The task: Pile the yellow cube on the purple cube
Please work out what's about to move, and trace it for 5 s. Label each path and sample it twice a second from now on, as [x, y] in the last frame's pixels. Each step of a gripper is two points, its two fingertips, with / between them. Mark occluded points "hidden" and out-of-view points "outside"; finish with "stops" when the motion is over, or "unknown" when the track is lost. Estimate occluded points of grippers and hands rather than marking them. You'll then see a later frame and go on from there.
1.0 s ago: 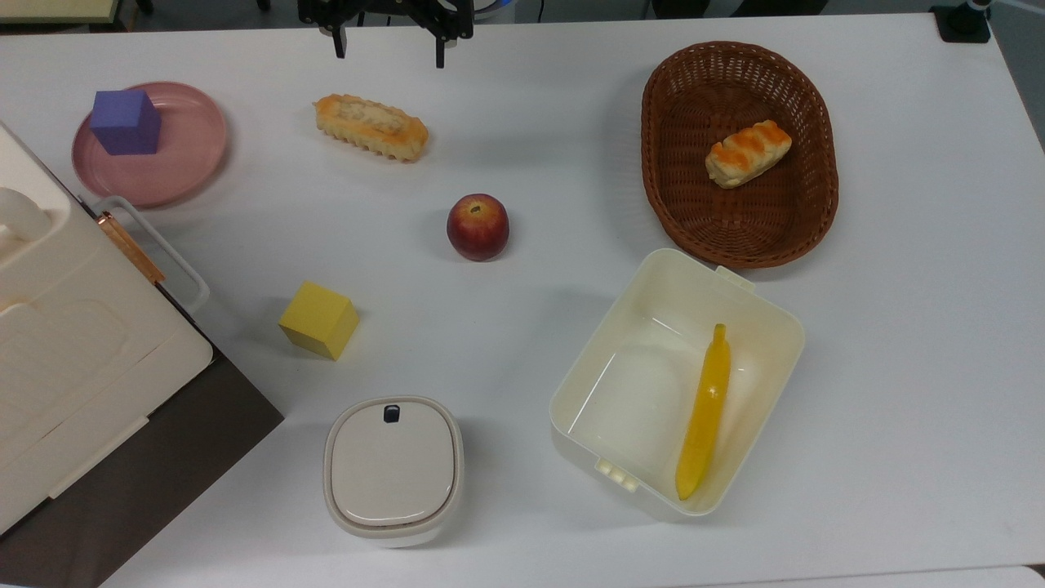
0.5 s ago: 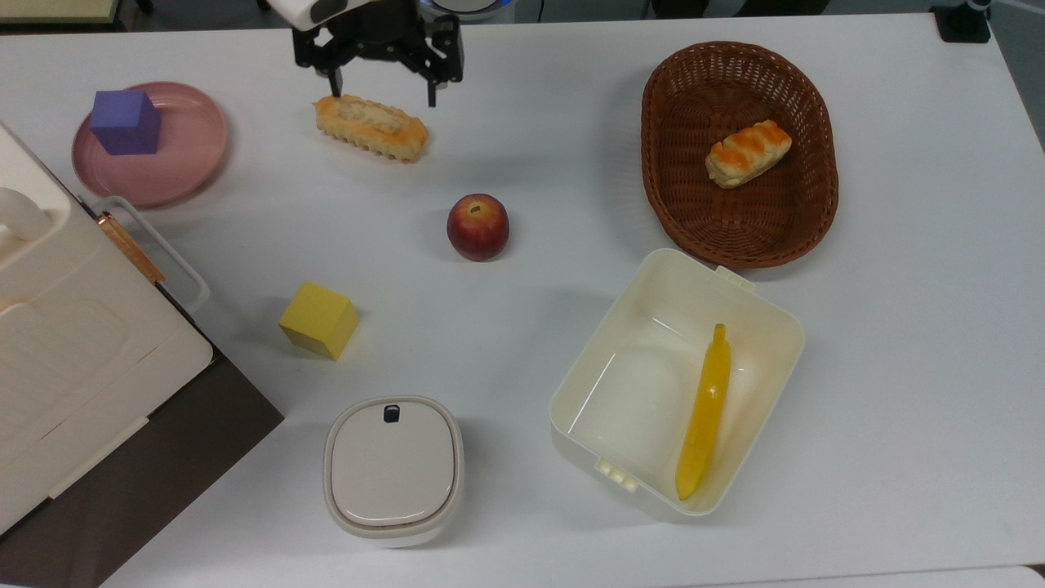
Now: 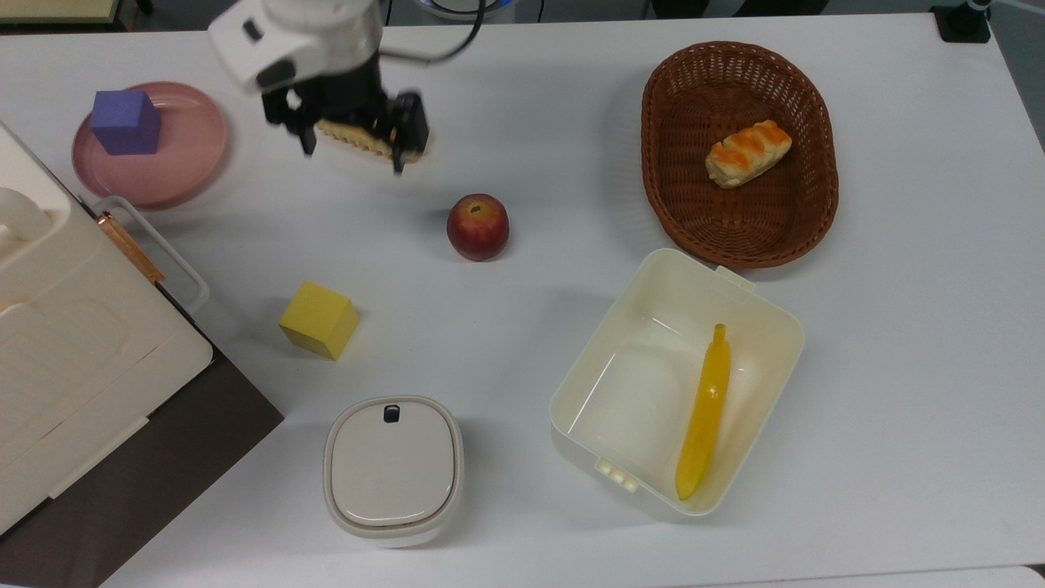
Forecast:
yellow cube: [320, 320] [318, 323] [315, 328] [313, 330] [312, 330] [281, 317] [203, 199] [140, 118] [114, 90] stops
gripper: [314, 153]/[394, 170] [312, 253]/[378, 282] [314, 291]/[377, 319] [285, 289]/[352, 315] [284, 316]/[350, 339] [265, 323]/[309, 335] [170, 202]/[219, 209] [114, 121]/[163, 118] [80, 88]/[125, 82] [92, 97]/[138, 90] [86, 97]/[137, 88]

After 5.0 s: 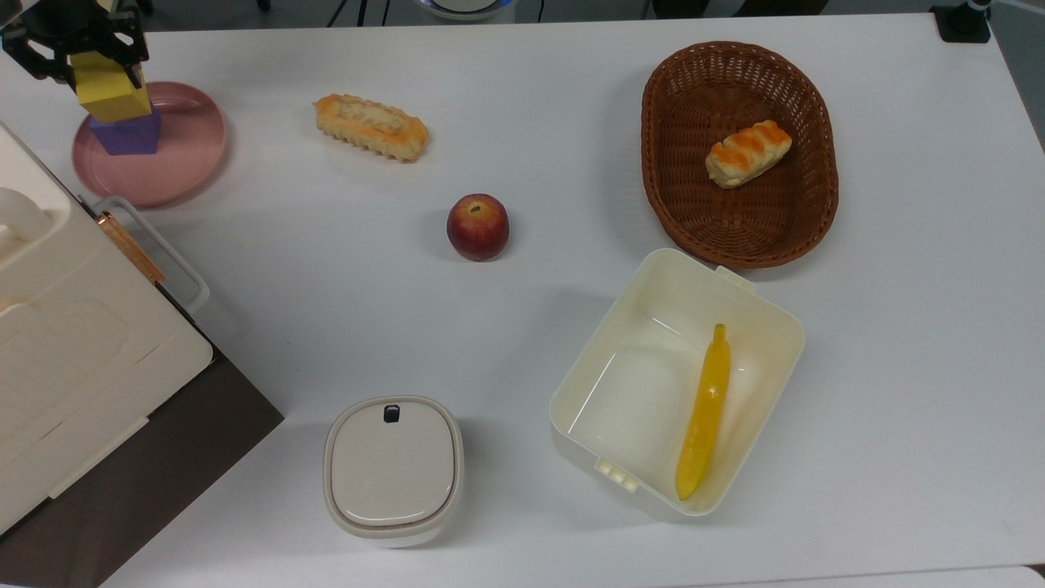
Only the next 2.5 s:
gripper: [86, 97]/[137, 88] [64, 88]/[129, 77] [58, 91]/[134, 78] [60, 88]/[142, 78] [215, 117]/[303, 117] [369, 97]/[456, 107]

